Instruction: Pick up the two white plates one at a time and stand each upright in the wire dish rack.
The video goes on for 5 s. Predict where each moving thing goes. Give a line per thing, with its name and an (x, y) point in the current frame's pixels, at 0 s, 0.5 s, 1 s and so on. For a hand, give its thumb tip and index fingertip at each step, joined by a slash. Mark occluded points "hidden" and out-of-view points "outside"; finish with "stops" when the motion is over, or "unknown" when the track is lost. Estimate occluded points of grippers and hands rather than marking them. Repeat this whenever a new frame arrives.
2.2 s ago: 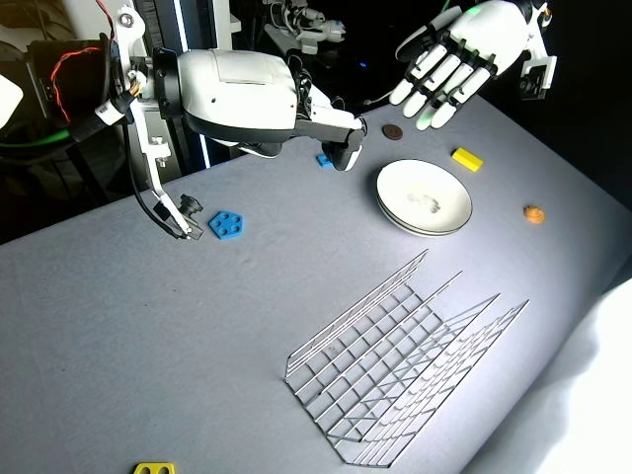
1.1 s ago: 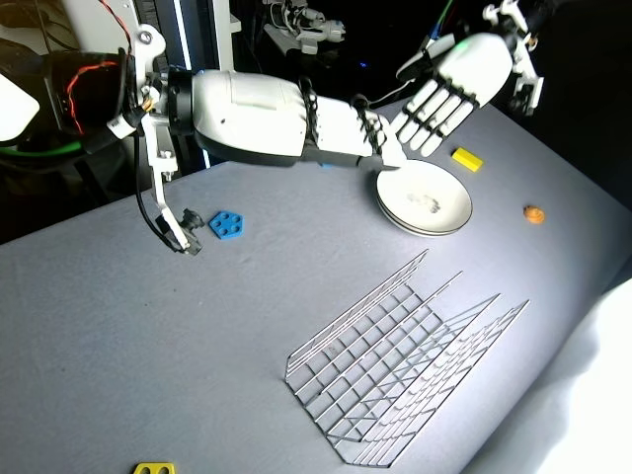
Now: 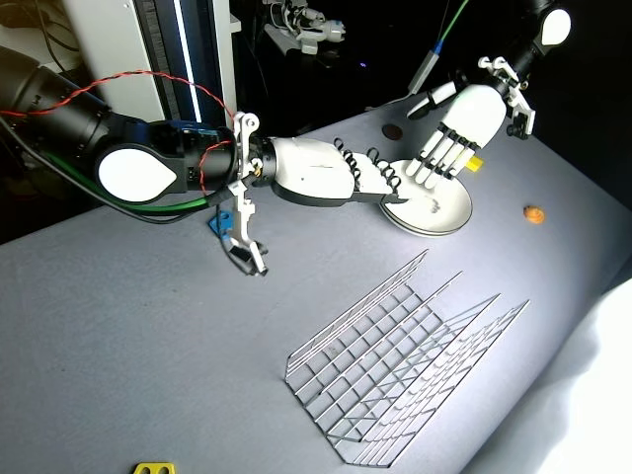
white plate: (425, 196) (425, 196) (422, 196) (413, 199) (405, 201) (409, 199) (409, 199) (408, 200) (406, 200) (405, 198) (403, 194)
left robot hand: (345, 188)/(399, 185) (355, 193)/(408, 188) (359, 204)/(423, 193) (351, 212)/(431, 192) (349, 215)/(427, 192) (358, 216)/(426, 196) (372, 214)/(420, 200) (380, 210)/(412, 201) (381, 207)/(407, 200) (382, 200)/(410, 195) (385, 189)/(414, 186)
right robot hand: (409, 117)/(407, 174) (414, 122)/(414, 180) (407, 127)/(409, 183) (390, 132)/(400, 180) (381, 132)/(393, 178) (381, 131)/(394, 179) (381, 131)/(394, 179) (382, 131)/(395, 179) (394, 127)/(406, 182) (415, 122)/(429, 182) (432, 119)/(449, 178)

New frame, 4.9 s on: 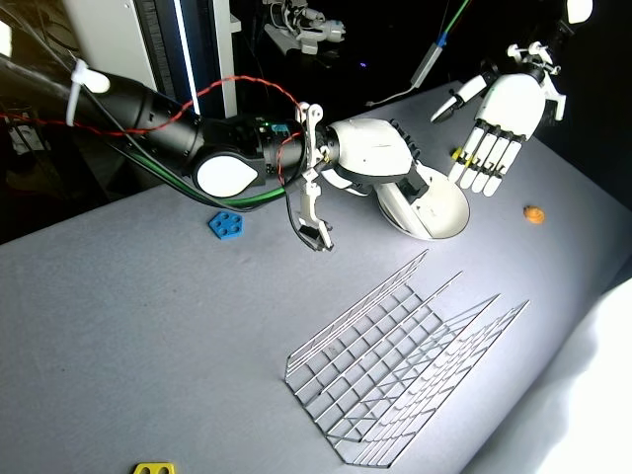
white plate: (404, 196) (398, 189) (395, 184) (398, 187) (412, 198) (417, 229) (413, 265) (412, 287) (414, 301) (416, 315) (415, 325)
left robot hand: (385, 193)/(414, 189) (384, 175)/(413, 176) (384, 161)/(415, 169) (387, 161)/(420, 166) (399, 168)/(437, 175) (404, 196)/(448, 201) (404, 225)/(451, 233) (407, 242)/(452, 258) (413, 252)/(454, 277) (419, 263)/(455, 296) (420, 274)/(451, 305)
right robot hand: (433, 120)/(450, 180) (429, 113)/(444, 173) (429, 111)/(440, 174) (428, 112)/(433, 182) (433, 115)/(437, 184) (431, 119)/(438, 186) (423, 127)/(437, 188) (419, 132)/(436, 191) stops

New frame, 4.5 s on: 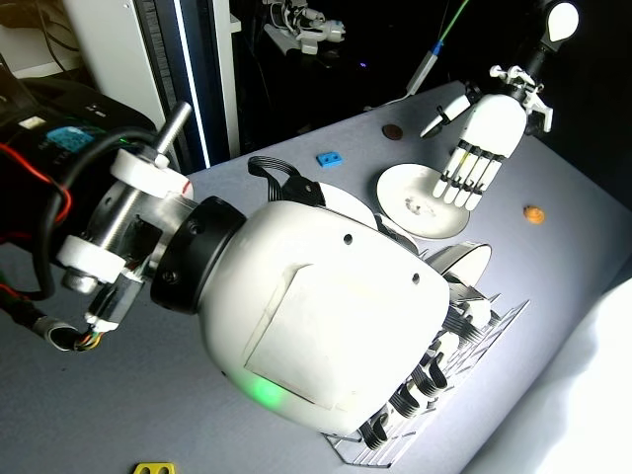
white plate: (416, 315) (415, 325) (415, 336) (416, 344) (414, 347) (409, 350) (407, 353) (405, 357) (402, 361) (399, 364) (401, 368)
left robot hand: (419, 263)/(455, 296) (420, 274)/(451, 305) (421, 285)/(448, 313) (422, 294)/(445, 319) (420, 299)/(443, 322) (415, 303)/(439, 325) (414, 306)/(437, 330) (412, 309)/(436, 335) (410, 312)/(435, 340) (408, 315)/(433, 345) (418, 307)/(456, 357)

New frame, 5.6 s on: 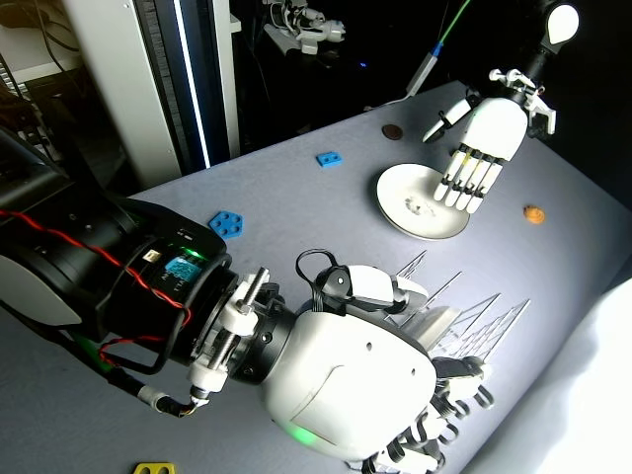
white plate: (423, 201) (423, 201) (427, 201) (432, 200) (433, 199) stops
left robot hand: (428, 297)/(482, 368) (458, 283)/(536, 354) (451, 224)/(576, 272) (425, 163)/(594, 182) (402, 179)/(546, 151) (389, 170)/(519, 140) (385, 176)/(499, 146) (380, 182)/(478, 152) (387, 196)/(474, 171) (396, 209)/(473, 192) (407, 213)/(464, 203)

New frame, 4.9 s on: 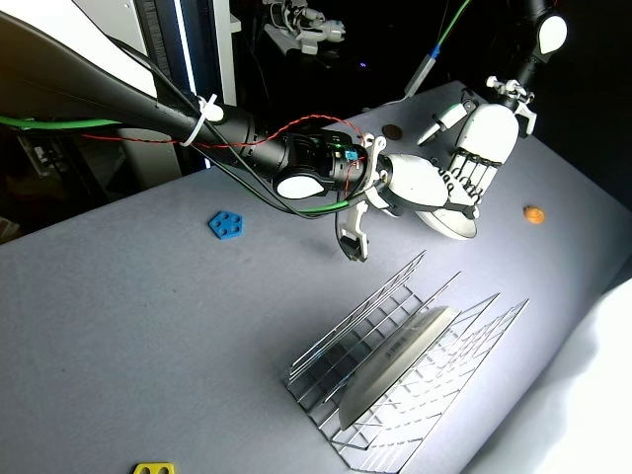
white plate: (438, 199) (438, 200) (436, 201) (427, 207) (407, 203) (400, 187) (397, 166) (401, 164) (415, 175) (435, 185) (446, 195)
left robot hand: (405, 213)/(468, 201) (414, 212)/(447, 209) (414, 212)/(440, 210) (400, 217)/(427, 217) (380, 210)/(408, 209) (380, 173)/(406, 177) (379, 141)/(406, 149) (384, 135)/(412, 144) (397, 143)/(429, 151) (416, 150)/(451, 158) (427, 161)/(466, 168)
right robot hand: (418, 144)/(438, 203) (418, 144)/(438, 203) (418, 144)/(439, 203) (420, 144)/(437, 204) (436, 129)/(457, 191) (442, 107)/(463, 167) (439, 101)/(457, 162) (438, 104)/(455, 166) (436, 104)/(452, 167) (434, 103)/(449, 170) (431, 102)/(445, 170)

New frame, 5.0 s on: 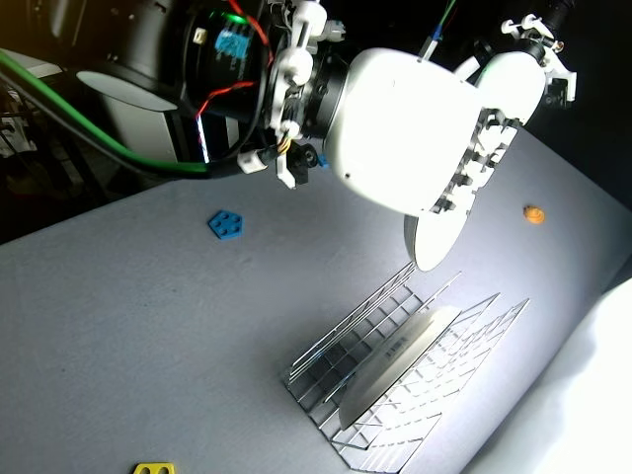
white plate: (398, 366) (398, 366) (398, 366) (398, 366) (398, 367) (400, 370) (402, 372) (405, 376) (408, 381) (402, 386) (396, 391)
white plate: (446, 195) (436, 212) (424, 244) (411, 271) (405, 282) (402, 291) (398, 301) (397, 306) stops
left robot hand: (427, 161)/(466, 168) (421, 179)/(456, 189) (413, 210)/(447, 222) (404, 236)/(435, 252) (400, 247)/(430, 265) (398, 255)/(428, 275) (397, 264)/(426, 285) (396, 269)/(425, 291) (396, 269)/(429, 294) (403, 255)/(450, 291) (410, 241)/(471, 289)
right robot hand: (431, 102)/(445, 170) (421, 108)/(434, 172) (418, 113)/(430, 173) (418, 115)/(426, 176) (417, 116)/(425, 177) (416, 116)/(424, 177) (415, 116)/(423, 178) stops

